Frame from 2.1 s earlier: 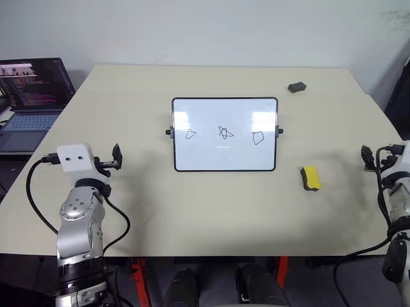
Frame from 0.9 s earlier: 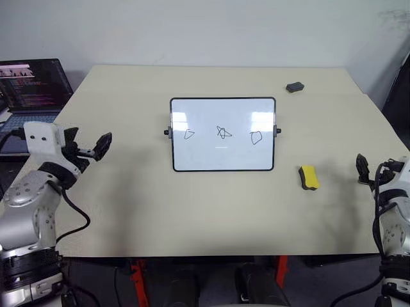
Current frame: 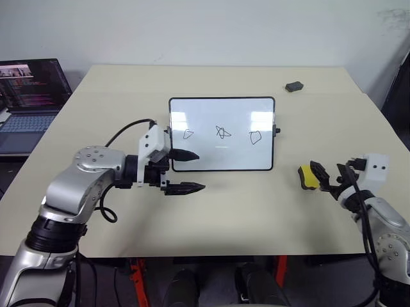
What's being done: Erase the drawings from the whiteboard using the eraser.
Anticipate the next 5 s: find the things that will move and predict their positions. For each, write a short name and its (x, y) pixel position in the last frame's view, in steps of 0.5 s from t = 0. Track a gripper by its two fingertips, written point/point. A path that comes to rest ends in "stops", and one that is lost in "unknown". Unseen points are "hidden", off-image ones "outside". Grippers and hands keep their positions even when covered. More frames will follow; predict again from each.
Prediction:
yellow and black eraser: (310, 178) (310, 178) (310, 178) (310, 178) (309, 170) (306, 139) (269, 114) (254, 141) (246, 146) (256, 132) (260, 134)
left gripper: (199, 157)/(206, 186) (209, 158)/(214, 187) (216, 153)/(221, 183) (215, 153)/(220, 182) (211, 152)/(217, 180) (197, 136)/(213, 157) (194, 141)/(208, 164) (192, 142)/(207, 164) (190, 142)/(205, 164) (187, 145)/(202, 167) (188, 145)/(203, 167)
right gripper: (311, 161)/(338, 164) (299, 163)/(326, 162) (293, 168)/(321, 168) (293, 168)/(320, 168) (299, 164)/(316, 163) (295, 132)/(313, 131) (260, 111)/(276, 107) (246, 140)/(260, 133) (238, 146)/(251, 137) (247, 132)/(261, 125) (252, 134)/(266, 127)

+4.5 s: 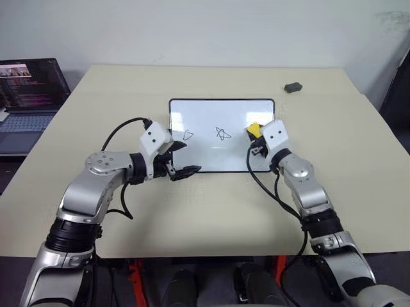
yellow and black eraser: (256, 132) (260, 134) (264, 136) (261, 143) (254, 144) (245, 134) (231, 124) (232, 125) (238, 129) (233, 138) (221, 145)
left gripper: (187, 145)/(202, 167) (188, 145)/(203, 167) (189, 145)/(204, 166) (188, 145)/(203, 166) (183, 145)/(199, 165) (174, 142)/(193, 162) (167, 138)/(187, 157) (166, 137)/(187, 156) (167, 139)/(186, 158) stops
right gripper: (247, 132)/(261, 125) (252, 134)/(266, 127) (256, 135)/(270, 129) (252, 142)/(266, 135) (244, 142)/(258, 134) (233, 131)/(246, 123) (220, 122)/(232, 114) (222, 123)/(234, 115) (227, 127)/(240, 120) (223, 138)/(234, 129) (212, 146)/(221, 135)

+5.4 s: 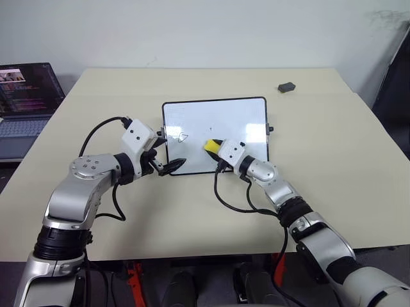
yellow and black eraser: (215, 149) (217, 111) (213, 136) (217, 132) (224, 124) (221, 132) (229, 142) (237, 151) (236, 147) (218, 129) (201, 130)
left gripper: (167, 140)/(186, 159) (164, 144)/(183, 162) (165, 143)/(184, 162) (165, 143)/(184, 161) (166, 143)/(185, 161) (164, 143)/(184, 161) (159, 143)/(180, 160) (154, 142)/(176, 158) (149, 144)/(171, 159) (144, 144)/(168, 158) (141, 143)/(165, 158)
right gripper: (206, 150)/(213, 139) (207, 111)/(218, 101) (204, 138)/(213, 127) (206, 132)/(217, 121) (215, 125)/(225, 115) (213, 133)/(222, 123) (218, 141)/(229, 131) (224, 150)/(236, 140) (224, 146)/(236, 137) (208, 130)/(218, 119) (192, 133)/(200, 121)

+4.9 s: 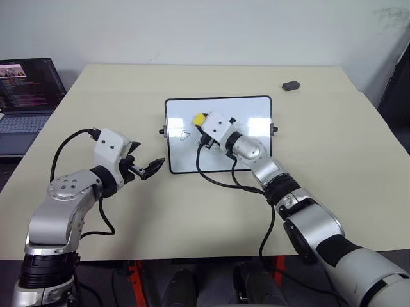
yellow and black eraser: (204, 123) (190, 145) (185, 121) (184, 134) (187, 127) (188, 145) (188, 125) (186, 138) (190, 137) (205, 150) (274, 136)
left gripper: (141, 143)/(165, 158) (142, 142)/(166, 157) (142, 143)/(166, 158) (143, 144)/(166, 159) (146, 144)/(169, 159) (149, 143)/(171, 159) (149, 143)/(172, 159) (150, 143)/(173, 159) (152, 145)/(174, 160) (158, 147)/(180, 163) (182, 145)/(201, 166)
right gripper: (195, 125)/(204, 113) (182, 148)/(188, 136) (177, 123)/(185, 111) (176, 137)/(184, 125) (180, 130)/(187, 117) (180, 148)/(186, 135) (180, 128)/(188, 115) (178, 141)/(186, 128) (182, 140)/(190, 128) (197, 152)/(205, 141) (264, 134)/(279, 129)

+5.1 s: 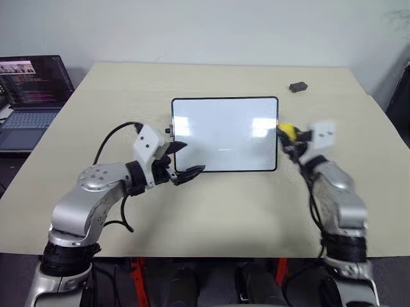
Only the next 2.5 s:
yellow and black eraser: (288, 134) (305, 155) (305, 166) (306, 173) stops
left gripper: (187, 145)/(206, 166) (210, 148)/(225, 173) (226, 153)/(238, 180) (222, 151)/(235, 175) (152, 134)/(180, 144) (110, 157)/(143, 156)
right gripper: (277, 130)/(294, 127) (294, 149)/(312, 149) (294, 159)/(312, 158) (297, 158)/(325, 156) (327, 135)/(357, 137) (347, 151)/(376, 156)

